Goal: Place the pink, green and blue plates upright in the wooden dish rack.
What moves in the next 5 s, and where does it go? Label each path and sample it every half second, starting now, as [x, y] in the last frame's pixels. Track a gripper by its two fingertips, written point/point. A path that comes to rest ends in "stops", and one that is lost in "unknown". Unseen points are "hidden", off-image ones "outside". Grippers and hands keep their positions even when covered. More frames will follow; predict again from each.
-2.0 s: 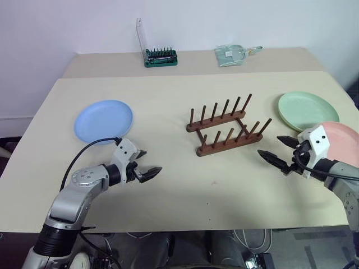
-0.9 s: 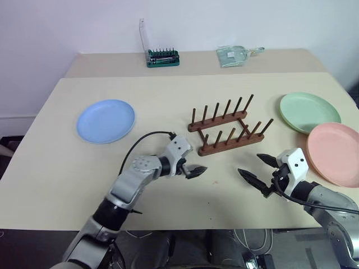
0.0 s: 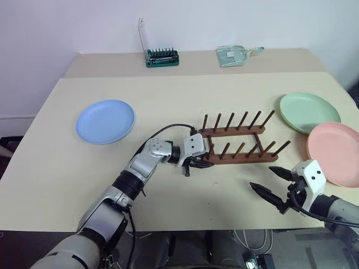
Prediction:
wooden dish rack: [240, 141] [241, 141] [243, 141] [241, 131] [241, 128] stops
pink plate: [338, 155] [335, 152] [337, 153] [335, 152] [336, 153] [335, 152] [340, 145] [337, 112] [321, 95] [302, 91] [287, 89]
left gripper: [214, 164]/[208, 152] [208, 166]/[203, 147] [210, 174]/[209, 171] [215, 157]/[213, 154] [215, 153]/[213, 151] [214, 163]/[213, 160] [213, 161]/[211, 159] [209, 156]/[208, 155] [210, 156]/[209, 154] stops
right gripper: [250, 182]/[268, 167] [263, 176]/[271, 170] [270, 170]/[273, 168] [268, 154]/[270, 152] [278, 156]/[287, 151] [301, 164]/[313, 159] [315, 161]/[318, 159] [318, 132]/[323, 129] [312, 108]/[317, 105] [306, 98]/[311, 96] [301, 90]/[306, 89]

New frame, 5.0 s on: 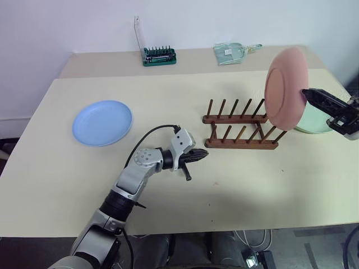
pink plate: [287, 89] [288, 109] [278, 106] [277, 105] [278, 105] [278, 106] [280, 107] [279, 106] [279, 106] [281, 106] [282, 106]
green plate: [311, 113] [312, 113] [302, 109] [306, 106] [310, 87] [297, 43] [254, 59] [256, 83] [251, 104] stops
blue plate: [103, 123] [104, 123] [97, 126] [97, 126] [97, 125] [98, 125] [100, 124] [99, 124] [99, 124] [100, 124] [93, 120]
left gripper: [209, 154]/[207, 152] [208, 152]/[206, 151] [209, 154]/[207, 152] [210, 155]/[208, 153] [206, 154]/[205, 153] [199, 153]/[198, 152] [197, 154]/[196, 152] [197, 154]/[196, 152] [198, 153]/[196, 151] [152, 141]/[149, 137] [83, 129]/[78, 127]
right gripper: [301, 90]/[306, 89] [319, 77]/[329, 75] [302, 111]/[308, 105] [294, 124]/[297, 119] [297, 104]/[301, 100] [298, 58]/[302, 55] [257, 72]/[262, 71] [258, 91]/[263, 90] [257, 84]/[269, 78] [236, 96]/[251, 78] [193, 133]/[200, 110]

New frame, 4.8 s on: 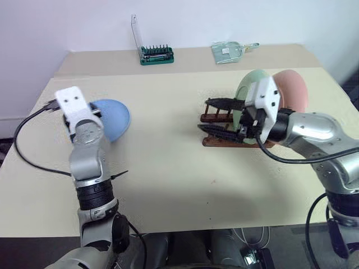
wooden dish rack: [239, 126] [238, 126] [237, 126] [237, 126] [237, 126] [236, 126] [233, 125] [231, 125] stops
pink plate: [283, 106] [281, 106] [280, 106] [279, 106] [279, 106] [278, 106] [275, 104] [272, 104] stops
green plate: [254, 106] [251, 106] [251, 106] [250, 106] [251, 106] [249, 105] [246, 104] [243, 104] stops
blue plate: [100, 122] [81, 118] [113, 117] [126, 117] [133, 114] [172, 77] [185, 66] [194, 41] [205, 41] [213, 73] [214, 94]
left gripper: [84, 122]/[79, 115] [80, 140]/[77, 144] [97, 133]/[94, 137] [107, 129]/[104, 134] [112, 122]/[109, 126] [142, 75]/[140, 79] [154, 63]/[151, 66] [149, 90]/[139, 90] [162, 127]/[150, 121] [182, 148]/[173, 138] [184, 151]/[175, 141]
right gripper: [197, 126]/[205, 101] [186, 145]/[192, 122] [187, 140]/[195, 118] [187, 137]/[195, 116] [188, 137]/[196, 115] [181, 126]/[185, 97] [184, 111]/[183, 101] [190, 69]/[193, 65] [201, 50]/[207, 49] [211, 71]/[215, 70] [210, 76]/[220, 75]

